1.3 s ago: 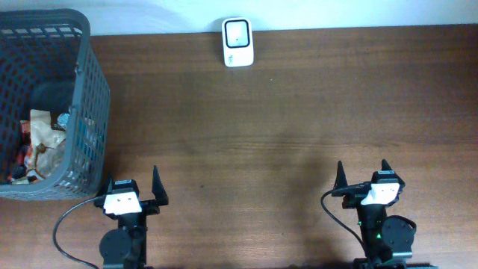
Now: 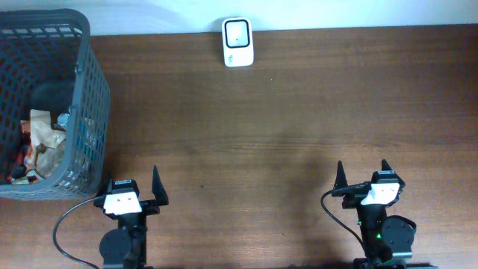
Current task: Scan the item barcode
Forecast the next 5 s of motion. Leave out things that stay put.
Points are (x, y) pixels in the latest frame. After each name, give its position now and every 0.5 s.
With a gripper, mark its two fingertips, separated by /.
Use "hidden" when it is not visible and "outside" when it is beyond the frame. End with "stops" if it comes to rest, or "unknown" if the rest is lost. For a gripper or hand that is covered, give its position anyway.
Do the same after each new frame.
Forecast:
beige paper pouch: (48, 143) (48, 143) (48, 143) (48, 143) hidden (48, 143) (48, 143) (48, 144) (40, 126) (45, 80) (118, 52)
robot's left gripper: (113, 173)/(154, 168) (113, 173)/(154, 168) (145, 175)/(193, 203) (113, 123)/(169, 151) (11, 74)/(66, 54) outside/(12, 87) (5, 147)/(35, 123) (41, 164)/(69, 144) (50, 142)/(50, 142) (3, 79)/(3, 79) (113, 38)/(113, 38)

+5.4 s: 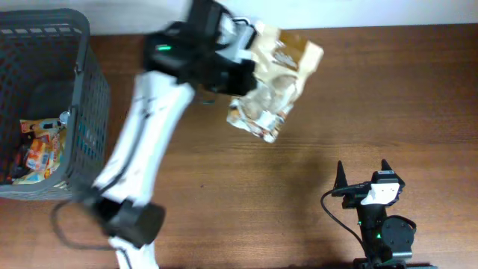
beige paper pouch: (275, 81) (296, 96) (317, 112) (321, 115) (321, 115) (321, 115) (321, 115) (317, 114) (299, 108) (250, 113) (222, 123)
robot's left gripper: (259, 85)/(259, 85) (284, 110)/(284, 110) (304, 117)/(307, 116) (277, 88)/(282, 87) (132, 38)/(164, 24) (254, 80)/(286, 83) (300, 119)/(330, 120) (306, 121)/(326, 120) (294, 118)/(294, 118) (190, 98)/(190, 98) (227, 123)/(240, 125)

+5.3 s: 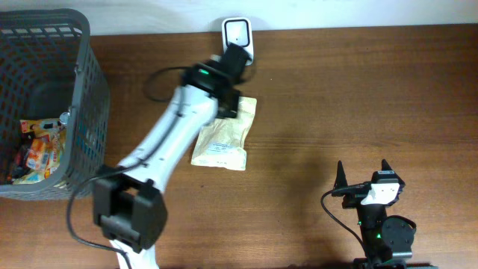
beige paper pouch: (225, 134) (231, 130) (268, 137) (283, 136) (302, 129) stops
small orange packet: (37, 155) (37, 155) (37, 155) (37, 155) (37, 155) (37, 155) (37, 155) (37, 155) (37, 155) hidden (22, 117)
robot's left gripper: (217, 109)/(219, 110) (212, 142)/(212, 142) (255, 135)/(255, 135) (252, 155)/(252, 155) (294, 132)/(294, 132) (302, 121)/(302, 121) (179, 40)/(217, 39) outside/(3, 80) (20, 137)/(35, 121) (44, 153)/(55, 141) (20, 97)/(20, 97)

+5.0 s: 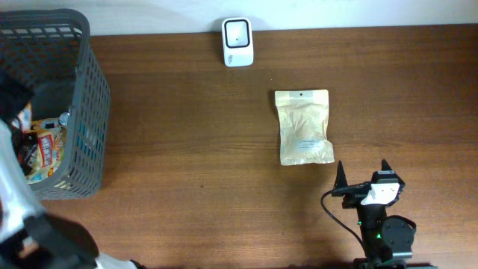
beige paper pouch: (303, 127) (303, 127) (303, 127) (313, 120) (322, 113) stops
small orange packet: (22, 117) (181, 61) (267, 134) (282, 128) (297, 122) stops
yellow printed snack bag: (41, 151) (41, 151) (41, 151) (41, 151) (41, 151) (41, 151) (41, 151) (41, 151) (41, 151) (41, 151) (40, 140)
robot's left gripper: (20, 97)/(20, 97) (184, 50)/(184, 50) (277, 126)/(277, 126) (313, 120)/(313, 120) (302, 111)/(325, 111) (238, 60)/(267, 64) (10, 104)/(52, 78) (12, 125)/(42, 102) (33, 144)/(54, 127) (46, 161)/(67, 144) (55, 156)/(59, 153)

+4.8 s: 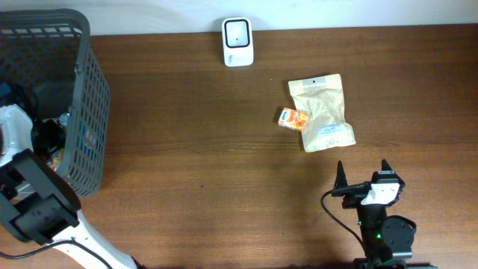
yellow printed snack bag: (41, 151) (39, 118) (125, 70) (217, 67) (263, 113) (264, 126) stops
robot's left gripper: (50, 161)/(65, 150) (56, 135)/(56, 135) (30, 14)/(30, 14) (268, 71)/(268, 71) (264, 116)/(264, 116) (252, 100)/(275, 94) (25, 34)/(67, 17) outside/(17, 119) (20, 150)/(46, 141) (28, 155)/(51, 148) (47, 152)/(53, 150)

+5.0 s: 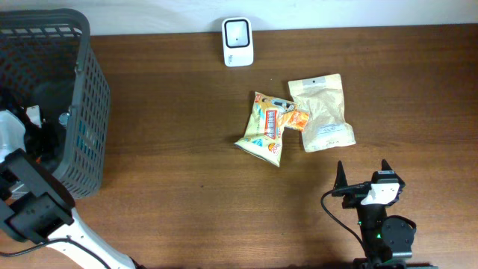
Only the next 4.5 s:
black and red packet: (40, 147) (24, 63) (107, 10) (236, 91) (238, 124) stops
robot's left gripper: (47, 153)/(53, 151) (39, 92)/(43, 90) outside (237, 98)/(238, 98) (222, 118)/(249, 117) (90, 30)/(130, 19) outside/(27, 98) (47, 132)/(68, 114) (69, 117)/(87, 106) (68, 127)/(82, 119)

